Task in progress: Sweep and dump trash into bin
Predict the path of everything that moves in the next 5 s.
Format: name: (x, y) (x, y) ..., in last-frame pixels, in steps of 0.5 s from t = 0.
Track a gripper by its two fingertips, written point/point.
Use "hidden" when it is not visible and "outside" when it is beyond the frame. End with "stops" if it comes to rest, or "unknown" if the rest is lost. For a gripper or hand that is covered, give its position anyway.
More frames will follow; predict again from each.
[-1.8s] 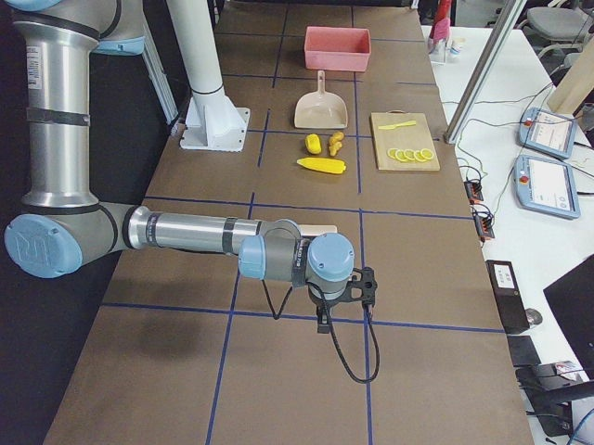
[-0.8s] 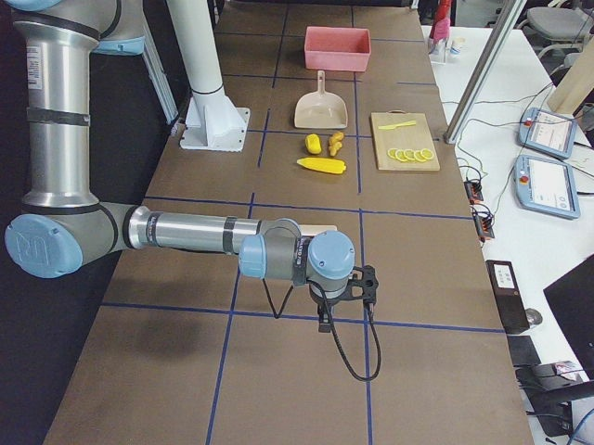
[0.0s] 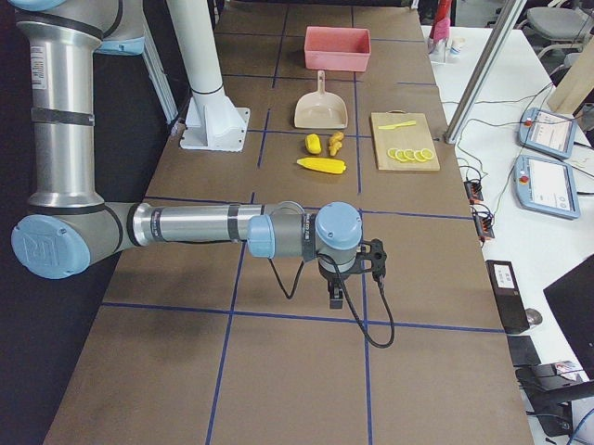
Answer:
beige hand brush with dark bristles: hidden hidden (303, 231) (303, 231) (303, 231) (303, 233) (303, 234) (307, 226) (311, 220) (312, 214) (314, 208)
robot's left gripper: outside/(329, 2) outside/(329, 2) outside/(330, 2) outside/(330, 2) outside/(330, 2) outside/(331, 1) outside/(332, 1) outside/(336, 1) (342, 10)/(332, 16) (343, 26)/(329, 31) (332, 48)/(314, 50)
robot's right gripper: (333, 267)/(335, 300) (329, 218)/(327, 246) (307, 207)/(304, 232) (290, 208)/(287, 231) (281, 217)/(277, 238) (279, 221)/(276, 240) (278, 230)/(277, 236) (281, 223)/(280, 229) (285, 216)/(284, 222) (285, 211)/(284, 217) (287, 206)/(285, 212)

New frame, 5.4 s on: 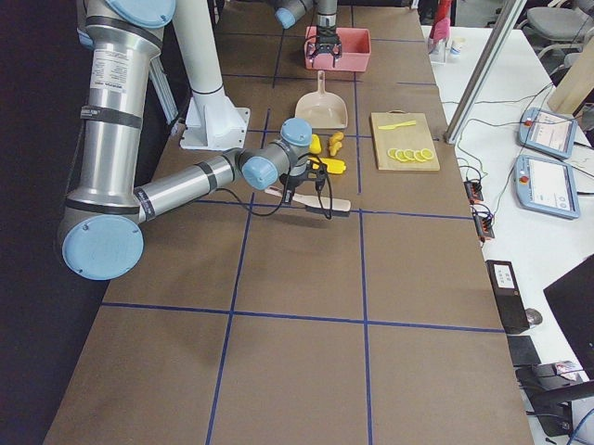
beige hand brush with dark bristles: (316, 202) (316, 201) (316, 200) (315, 198) (314, 197) (314, 189) (315, 175) (313, 164) stops
robot's left gripper: (332, 68)/(313, 68) (334, 76)/(316, 77) (334, 83)/(316, 83) (328, 87)/(311, 87) (324, 90)/(313, 90) stops
robot's right gripper: (289, 198)/(288, 204) (289, 196)/(288, 202) (289, 195)/(288, 201) (290, 195)/(288, 201) (288, 195)/(287, 201) (290, 185)/(289, 191) (290, 172)/(289, 177) (287, 162)/(287, 166) stops

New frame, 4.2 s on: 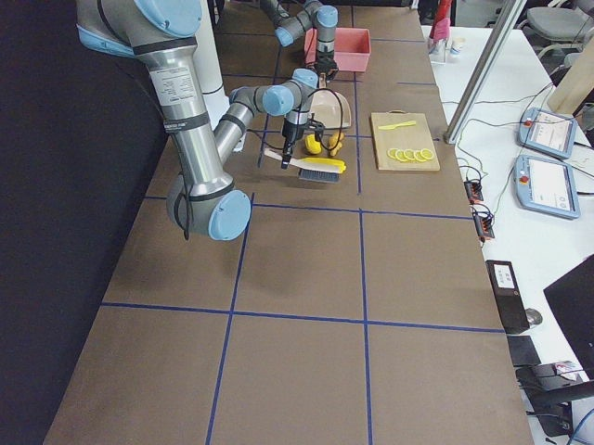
beige hand brush with dark bristles: (309, 167) (310, 165) (311, 162) (313, 156) (315, 144) (316, 133) (316, 124) (317, 119) (319, 115) (322, 111) (326, 107)
yellow corn cob: (322, 165) (323, 162) (324, 159) (324, 152) (324, 140) (324, 128) (322, 120) (320, 118) (319, 119) stops
small yellow potato: (314, 144) (314, 144) (314, 144) (314, 139) (313, 130) (313, 121) (313, 114) (313, 111) (313, 109) (311, 111) (308, 113)
orange-brown ginger root: (335, 143) (335, 143) (335, 143) (337, 139) (341, 132) (345, 124) (343, 116) (340, 111) (335, 108) (335, 110) (334, 114)
robot's right gripper: (284, 165)/(284, 168) (287, 165)/(286, 168) (288, 163)/(288, 167) (289, 155)/(289, 158) (290, 143)/(290, 146) (293, 133)/(293, 137) (293, 125)/(294, 129) (294, 119)/(294, 122) (296, 116)/(296, 119) (300, 113)/(300, 117) (304, 109)/(304, 113)

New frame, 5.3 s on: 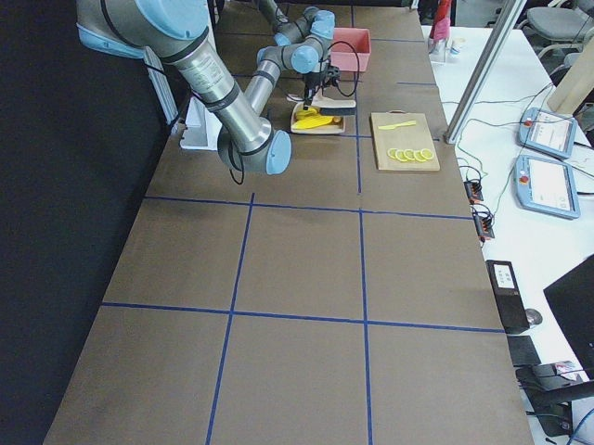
beige hand brush with dark bristles: (329, 105) (329, 121) (329, 137) (329, 154) (329, 180) (322, 207) (314, 229) stops
beige dustpan: (318, 114) (322, 106) (326, 98) (330, 90) (341, 64) (345, 38) (346, 16) (339, 11) (340, 9) (343, 7) (345, 5)
yellow corn cob: (314, 121) (317, 112) (321, 103) (325, 94) (336, 68) (340, 42) (342, 20) (335, 16) (336, 13) (340, 12) (343, 10)
small yellow potato: (306, 114) hidden hidden hidden (328, 57) (330, 38) (331, 16) (325, 11) (327, 9) (330, 7) (333, 6)
orange-brown ginger root: (333, 117) (337, 109) (342, 102) (346, 94) (356, 67) (360, 40) (360, 17) (353, 12) (352, 8) stops
robot's left gripper: (321, 96)/(314, 96) (317, 97)/(311, 97) (318, 95)/(311, 94) (328, 80)/(321, 79) (334, 57)/(328, 56) (340, 27)/(333, 28) (337, 12)/(331, 13) (331, 6)/(325, 7) outside outside outside
robot's right gripper: (305, 106)/(305, 110) (310, 100)/(309, 105) (309, 118)/(308, 123) (301, 153)/(301, 158) (300, 184)/(301, 189) (296, 204)/(296, 210) (286, 228)/(285, 235) stops

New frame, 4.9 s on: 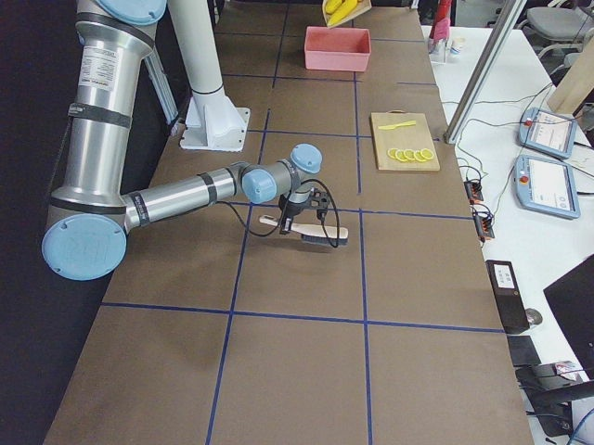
beige hand brush with dark bristles: (312, 231) (308, 234) (304, 238) (300, 240) (299, 239) (298, 239) (297, 237) stops
small yellow potato: (333, 6) (331, 7) (329, 9) (328, 11) (330, 15) (337, 46) (342, 47) (347, 47) stops
orange-brown ginger root: (356, 2) (346, 20) (336, 38) (329, 52) hidden hidden hidden hidden hidden hidden hidden
robot's right gripper: (283, 227)/(282, 233) (282, 233)/(281, 239) (278, 235)/(277, 241) (273, 234)/(271, 240) (271, 234)/(270, 240) (270, 234)/(269, 240) (272, 225)/(269, 244) (274, 218)/(271, 240) (287, 208)/(283, 230) (298, 201)/(294, 225) (308, 204)/(302, 229)

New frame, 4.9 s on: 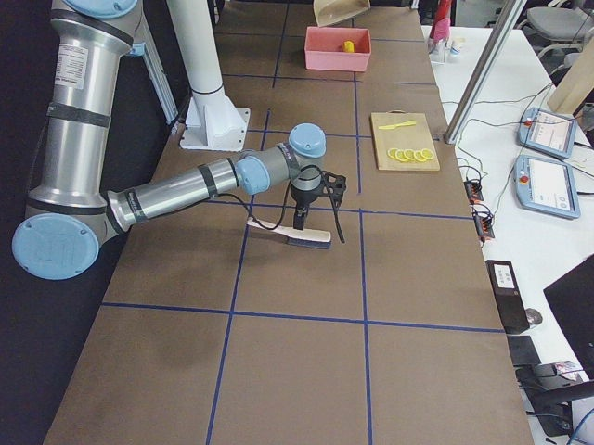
beige dustpan: (340, 6) (333, 35) (327, 65) (322, 91) (320, 101) (319, 105) (318, 108) stops
robot's left gripper: outside (329, 20)/(322, 21) (326, 54)/(319, 54) (327, 72)/(321, 71) (324, 83)/(318, 82) (322, 88)/(316, 87) (328, 91)/(315, 90) (337, 81)/(318, 80) (342, 57)/(324, 61) (354, 22)/(342, 32) (352, 10)/(346, 20)
robot's right gripper: (306, 203)/(300, 228) (312, 216)/(309, 243) (312, 237)/(311, 265) (312, 242)/(311, 270) (312, 245)/(310, 274) (312, 245)/(310, 274) (312, 245)/(310, 273) (313, 244)/(311, 273) (314, 242)/(313, 271) (316, 239)/(315, 268) (317, 235)/(316, 264)

